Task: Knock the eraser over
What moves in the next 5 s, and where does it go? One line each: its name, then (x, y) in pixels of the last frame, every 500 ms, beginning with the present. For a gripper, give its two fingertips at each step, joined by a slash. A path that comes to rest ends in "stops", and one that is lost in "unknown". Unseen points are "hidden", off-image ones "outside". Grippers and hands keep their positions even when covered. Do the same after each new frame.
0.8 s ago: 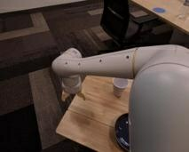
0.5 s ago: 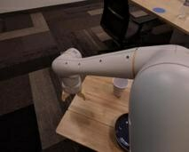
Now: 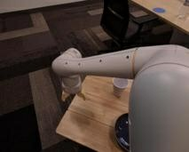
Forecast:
robot's right gripper: (67, 99)/(85, 97) (67, 99)/(85, 97) (67, 99)/(85, 97) (67, 99)/(85, 97) (67, 99)/(85, 97) (67, 99)/(85, 97) (67, 99)/(85, 97) (67, 99)/(85, 97) (68, 99)/(86, 97) (85, 92)/(104, 93) (96, 91)/(115, 93)

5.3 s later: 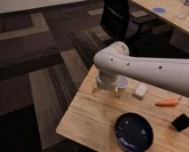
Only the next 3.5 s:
robot's right gripper: (97, 92)/(116, 95) (115, 93)/(133, 99) (122, 94)/(140, 101) (128, 94)/(146, 102) (147, 94)/(166, 104) (162, 94)/(181, 104) (170, 95)/outside (172, 103)/outside

